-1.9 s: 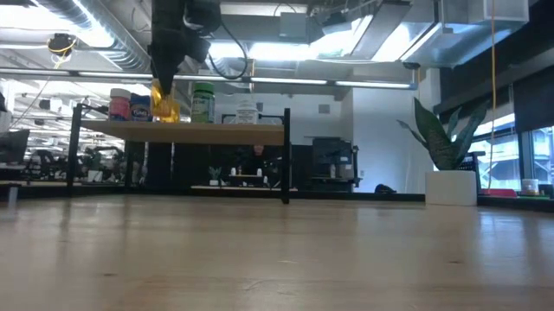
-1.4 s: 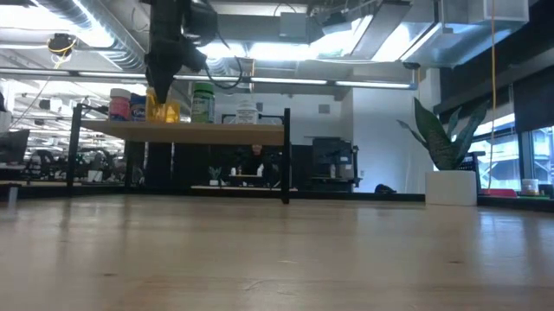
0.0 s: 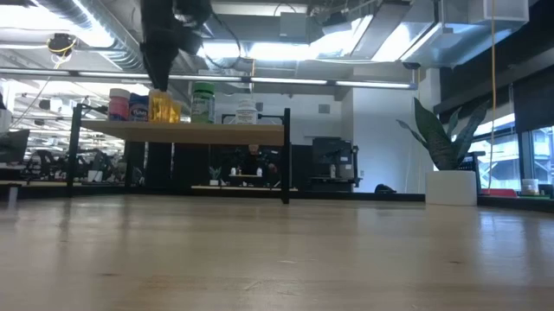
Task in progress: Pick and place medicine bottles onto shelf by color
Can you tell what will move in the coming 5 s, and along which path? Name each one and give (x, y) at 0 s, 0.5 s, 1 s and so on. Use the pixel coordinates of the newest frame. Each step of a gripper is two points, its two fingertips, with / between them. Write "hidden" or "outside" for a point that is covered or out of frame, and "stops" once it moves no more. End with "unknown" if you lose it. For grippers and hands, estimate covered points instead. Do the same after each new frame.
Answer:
robot's left gripper: (163, 96)/(166, 93) (166, 70)/(166, 68) (171, 50)/(156, 39) (137, 58)/(111, 43) (135, 37)/(109, 24) (129, 25)/(101, 8) (127, 22)/(97, 4) (129, 20)/(100, 2) (130, 20)/(100, 1) (130, 20)/(100, 1) (132, 18)/outside
robot's right gripper: outside outside outside outside outside (424, 8)/(435, 28) outside outside outside outside outside

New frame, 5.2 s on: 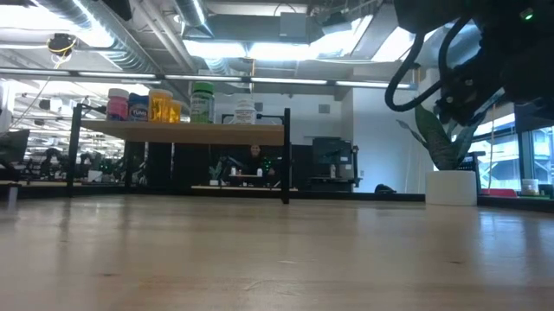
white bottle with red and black label: hidden hidden (332, 37) (286, 38) (265, 45) (259, 53) (268, 73) (275, 92) (271, 100) stops
robot's left gripper: (132, 18)/outside (132, 18)/outside (132, 18)/outside (132, 18)/outside (149, 18)/(132, 8) (163, 22)/(158, 17) (167, 27)/(165, 23) (167, 28)/(164, 24) (168, 30)/(165, 27) (197, 32)/(192, 31) (214, 46)/(210, 43)
robot's right gripper: outside outside (323, 15)/(333, 36) (285, 16)/(292, 29) (266, 43)/(273, 52) (259, 42)/(267, 52) (263, 72)/(273, 79) (275, 85)/(285, 90) (269, 93)/(279, 98) (271, 94)/(279, 98) (274, 94)/(281, 98)

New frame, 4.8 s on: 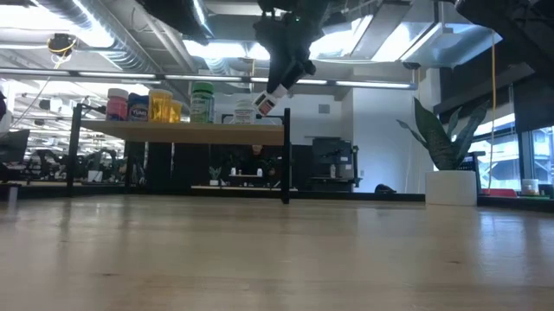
white bottle with red and black label: (268, 99) (280, 98) (310, 96) (310, 103) (302, 98) (288, 86) (284, 72) (289, 74) (285, 71) stops
robot's left gripper: (210, 44)/(206, 42) (220, 43)/(212, 31) (238, 78)/(233, 69) (229, 70)/(224, 60) (245, 61)/(238, 47) (264, 63)/(256, 47) (276, 56)/(268, 38) (279, 71)/(274, 57) (253, 90)/(247, 79) (268, 85)/(264, 73) (276, 71)/(271, 55)
robot's right gripper: (270, 92)/(276, 96) (280, 90)/(286, 96) (312, 87)/(315, 93) (312, 99)/(315, 103) (311, 93)/(311, 98) (297, 78)/(296, 81) (290, 61)/(289, 66) (295, 63)/(293, 68) (292, 61)/(290, 66) stops

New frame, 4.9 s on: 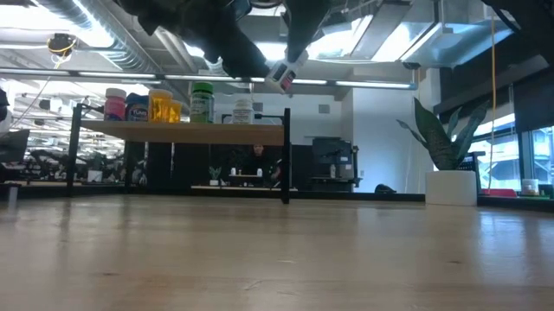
white bottle with red and black label: (285, 71) (283, 71) (283, 70) (281, 71) (280, 72) (277, 76) (265, 82) (257, 77) (250, 81) (244, 88) (238, 95)
robot's left gripper: (273, 75)/(267, 60) (285, 80)/(281, 64) (286, 81)/(284, 67) (286, 78)/(285, 69) (286, 78)/(284, 71) (281, 87)/(280, 81) (270, 91)/(270, 87) (267, 90)/(270, 87) (231, 69)/(236, 65) (238, 75)/(244, 71) (236, 102)/(244, 100)
robot's right gripper: (292, 62)/(291, 66) (289, 62)/(288, 66) (288, 61)/(287, 66) (288, 61)/(287, 65) (288, 61)/(286, 66) (292, 62)/(289, 67) (306, 54)/(306, 57) (312, 29)/(314, 35) (314, 26)/(315, 32) (308, 23)/(309, 29) (307, 23)/(309, 30)

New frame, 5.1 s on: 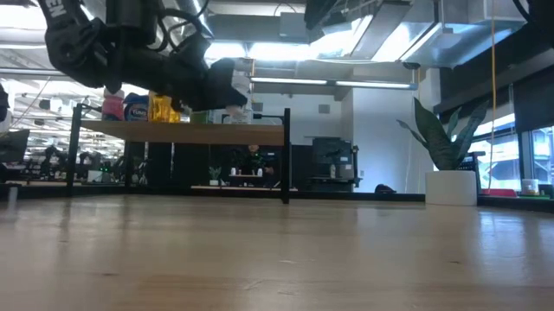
white bottle with red and black label: (237, 96) (233, 101) (231, 105) stops
robot's left gripper: (237, 102)/(245, 100) (235, 109)/(244, 107) (232, 111)/(240, 110) (232, 112)/(240, 110) (232, 112)/(240, 111) (232, 112)/(240, 111) (229, 113)/(241, 111) (230, 108)/(243, 106) (229, 107)/(242, 105) (228, 103)/(244, 101) (229, 93)/(244, 92)
robot's right gripper: (307, 23)/(309, 30) (307, 23)/(309, 29) (302, 24)/(305, 28) (287, 19)/(294, 21) (263, 1)/(274, 7) stops

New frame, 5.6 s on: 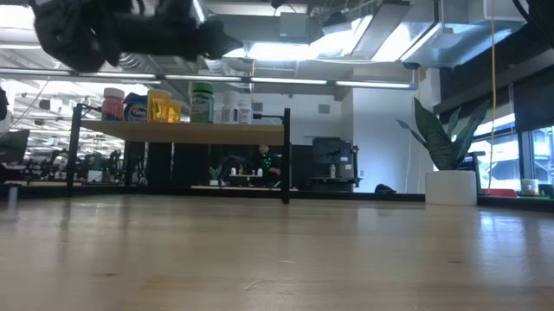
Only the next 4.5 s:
robot's left gripper: (228, 45)/(243, 46) (196, 23)/(209, 23) (148, 7)/(158, 5) outside outside outside (141, 18)/(141, 18) (132, 38)/(132, 38) (124, 57)/(124, 57) (129, 82)/(129, 82)
robot's right gripper: (263, 1)/(274, 7) (263, 1)/(274, 7) outside outside outside outside outside outside outside (496, 10)/(496, 10)

